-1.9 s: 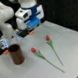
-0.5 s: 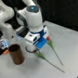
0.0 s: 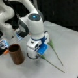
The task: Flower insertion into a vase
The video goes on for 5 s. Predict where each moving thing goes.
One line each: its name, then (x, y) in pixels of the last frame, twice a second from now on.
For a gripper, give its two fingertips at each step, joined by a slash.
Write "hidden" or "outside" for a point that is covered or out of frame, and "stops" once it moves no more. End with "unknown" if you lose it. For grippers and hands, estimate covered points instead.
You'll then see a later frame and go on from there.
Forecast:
gripper: (37, 56)/(44, 49) (40, 60)/(46, 53) (43, 63)/(49, 55) (46, 65)/(51, 58) (46, 65)/(51, 58) (48, 62)/(49, 60) (47, 59)/(47, 59) (46, 58)/(46, 58) (44, 60)/(48, 55) (43, 62)/(49, 55) (43, 64)/(49, 57)

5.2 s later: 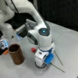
red tulip: (46, 59) (46, 59) (46, 60) (46, 59) (46, 55) (44, 50) (41, 42) (37, 37) (30, 32) (14, 33) (7, 36)
gripper: (43, 64)/(49, 57) (45, 63)/(49, 58) (47, 62)/(48, 61) (48, 61)/(48, 61) (48, 57)/(49, 57) (46, 51)/(46, 51) (43, 44)/(44, 43) (40, 38)/(40, 38) (32, 34)/(33, 33) (17, 34)/(18, 34) (5, 35)/(5, 35)

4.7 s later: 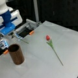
red tulip: (8, 33) (6, 38) (4, 41) (4, 41) (5, 39) (4, 39) (4, 38) (4, 39) (5, 41) (6, 42) (6, 42)
gripper: (11, 35)/(12, 34) (1, 35)/(2, 35) outside outside outside outside outside outside (2, 38)/(2, 38) (6, 43)/(7, 43) (6, 44)/(10, 41)

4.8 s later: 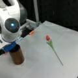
gripper: (6, 44)/(9, 42) (8, 44)/(15, 39) (17, 42)/(26, 35) (32, 38)/(40, 32) (42, 38)/(49, 32) (50, 42)/(58, 36) (51, 45)/(59, 39) (52, 47)/(59, 42) (51, 49)/(58, 44) (52, 52)/(59, 46) (51, 53)/(58, 48)

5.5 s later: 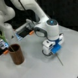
red tulip: (53, 49) (53, 49) (53, 49) (52, 50) (51, 47) (50, 44) (47, 39) (39, 33) (32, 26) (20, 25) (8, 26)
gripper: (51, 53)/(58, 48) (51, 53)/(57, 48) (52, 53)/(54, 51) (53, 52)/(53, 51) (53, 51)/(53, 51) (52, 47)/(52, 46) (49, 40)/(50, 40) (42, 31)/(42, 31) (34, 27)/(34, 27) (23, 26)/(23, 26) (10, 28)/(10, 27)

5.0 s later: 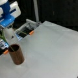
red tulip: (8, 26) (5, 31) (5, 32) (4, 32) (4, 32) (5, 32) (4, 33) (4, 34) (6, 37) (8, 40) (9, 40)
gripper: (10, 28)/(10, 27) (1, 30)/(1, 30) outside (1, 29)/(1, 29) (0, 29)/(0, 29) (2, 30)/(2, 30) (2, 31)/(2, 31) (1, 32)/(2, 31) (5, 38)/(5, 38) (9, 42)/(9, 42) (11, 43)/(12, 43)

